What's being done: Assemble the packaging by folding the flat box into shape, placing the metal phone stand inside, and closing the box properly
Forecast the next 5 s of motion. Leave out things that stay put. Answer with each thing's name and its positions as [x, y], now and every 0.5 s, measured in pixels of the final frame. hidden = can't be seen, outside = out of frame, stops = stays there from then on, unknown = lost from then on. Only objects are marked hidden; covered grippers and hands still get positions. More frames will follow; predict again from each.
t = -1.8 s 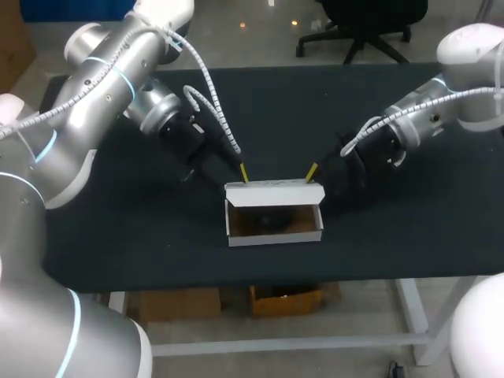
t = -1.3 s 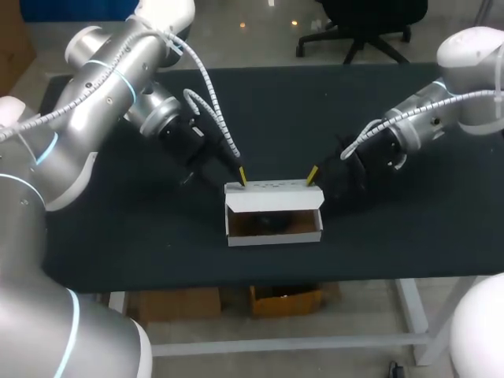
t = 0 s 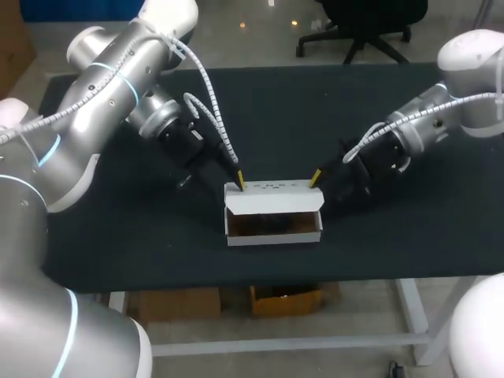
robot's left gripper: [230, 193] [229, 193] [230, 196] [230, 196] [229, 192] [225, 177] [226, 158] [233, 169] [233, 173] [233, 174] [233, 166]

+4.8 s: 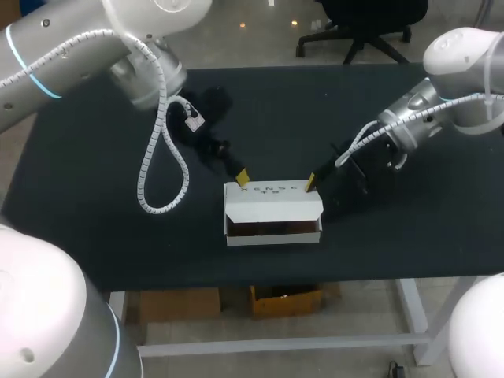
robot's left gripper: [230, 171] [241, 165] [247, 175] [254, 187] [255, 187] [257, 197] stops

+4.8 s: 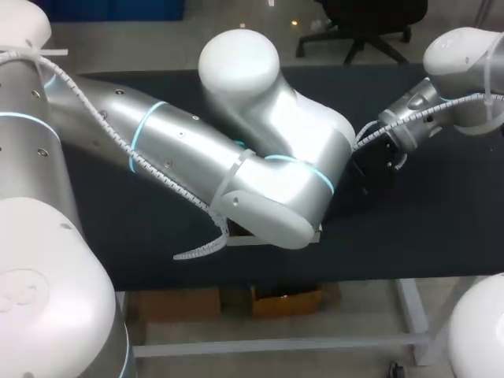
robot's left gripper: [258, 199] [256, 199] [257, 200] [260, 203] [261, 204] [261, 205] [260, 205] [261, 207] [261, 210] [259, 213] [260, 215]

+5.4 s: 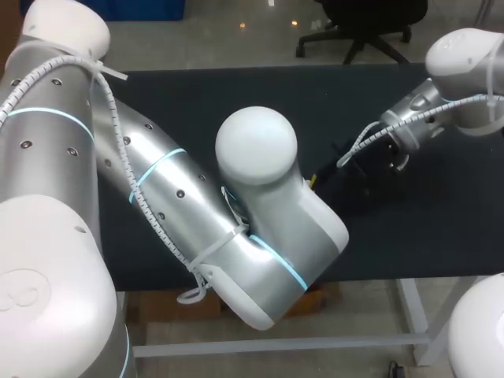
robot's left gripper: [260, 217] [260, 219] [260, 219] [260, 220] [260, 220] [260, 220] [260, 221] [260, 221] [258, 220] [250, 213] [242, 216]
robot's right gripper: [320, 198] [325, 198] [327, 197] [321, 199] [319, 210] [318, 214] stops

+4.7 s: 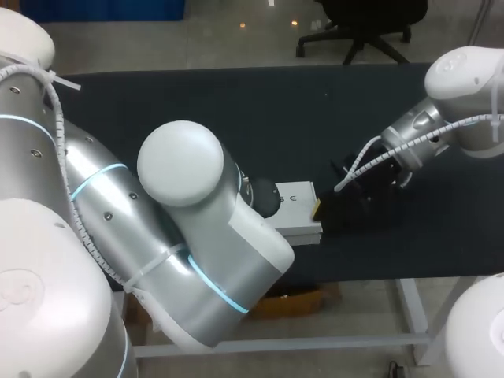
robot's left gripper: [246, 216] [240, 216] [239, 220] [237, 225] [236, 225] [235, 224] [236, 228] [236, 227] [236, 221] [248, 230] [262, 245]
robot's right gripper: [320, 217] [320, 217] [320, 218] [319, 222] [319, 223] [318, 221] [321, 226] [319, 226] [323, 211] [346, 190] [369, 173]

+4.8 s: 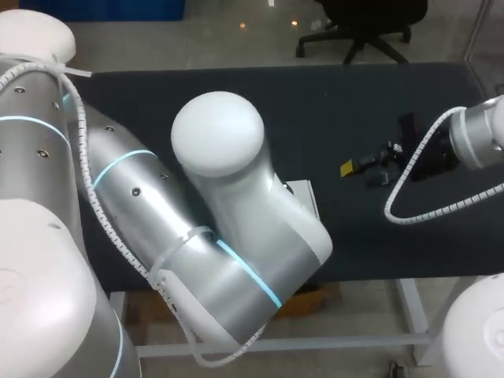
white cardboard box: [270, 214] hidden hidden [270, 214] [270, 214] [270, 214] [270, 214] [270, 214] [269, 208] [269, 204] [269, 202]
robot's left gripper: [258, 239] [263, 246] [268, 251] [283, 260] [281, 264] [278, 259] [277, 253] [274, 246] [270, 234] [270, 231] [271, 228]
robot's right gripper: [361, 178] [374, 172] [376, 170] [390, 163] [389, 155] [383, 147] stops

